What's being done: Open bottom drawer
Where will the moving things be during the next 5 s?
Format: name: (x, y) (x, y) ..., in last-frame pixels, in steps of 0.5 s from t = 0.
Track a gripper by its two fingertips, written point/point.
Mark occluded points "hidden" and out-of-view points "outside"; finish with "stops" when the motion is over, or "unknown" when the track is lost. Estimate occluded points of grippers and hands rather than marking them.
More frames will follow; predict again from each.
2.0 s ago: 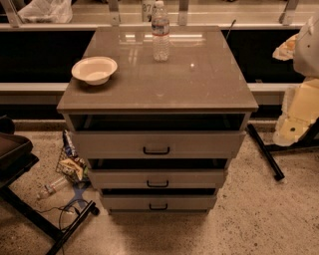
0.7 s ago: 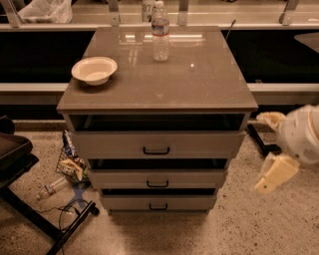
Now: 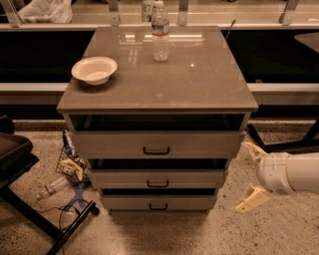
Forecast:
white gripper with cream fingers: (243, 143)/(237, 210) (237, 150)/(229, 214) (218, 169)/(210, 229) (205, 181)/(196, 234) (196, 188)/(188, 238) (195, 189)/(187, 238) (191, 193)/(184, 241) (188, 192)/(182, 237) (186, 191)/(180, 233) (184, 189)/(177, 229) (182, 188)/(173, 226)

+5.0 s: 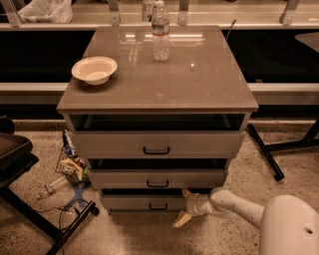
grey drawer with black handle: (158, 200) (158, 200) (158, 200) (158, 203) (158, 206) (158, 208) (158, 212) (158, 212) (158, 214) (158, 215) (158, 217)
white gripper with cream fingers: (182, 188)/(173, 226) (178, 189)/(170, 223) (175, 192)/(169, 215) (172, 198)/(168, 214) (169, 205)/(168, 213) (171, 207)/(170, 216) (174, 216)/(173, 225) (174, 217)/(174, 226) (176, 220)/(175, 229) (177, 223)/(176, 232) (178, 226)/(177, 235)

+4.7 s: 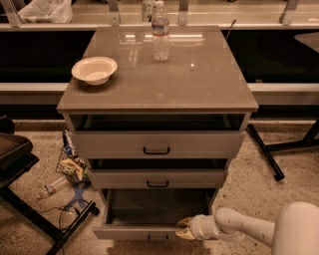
white gripper with cream fingers: (177, 224)/(176, 233) (179, 227)/(177, 236) (177, 228)/(176, 235) (174, 228)/(174, 233) (172, 226)/(173, 230) (169, 222)/(170, 226) (163, 215)/(164, 220) (164, 222)/(165, 226) (165, 227)/(166, 230) stops

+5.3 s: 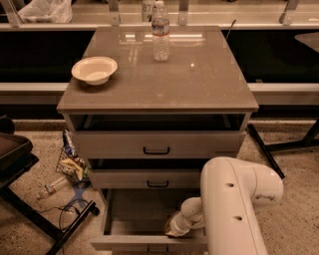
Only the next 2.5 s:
grey drawer with black handle: (158, 222) (158, 227) (158, 232) (158, 236) stops
white gripper with cream fingers: (164, 230)/(166, 234) (167, 239)/(168, 243) (169, 248)/(170, 252) (179, 253)/(181, 253) stops

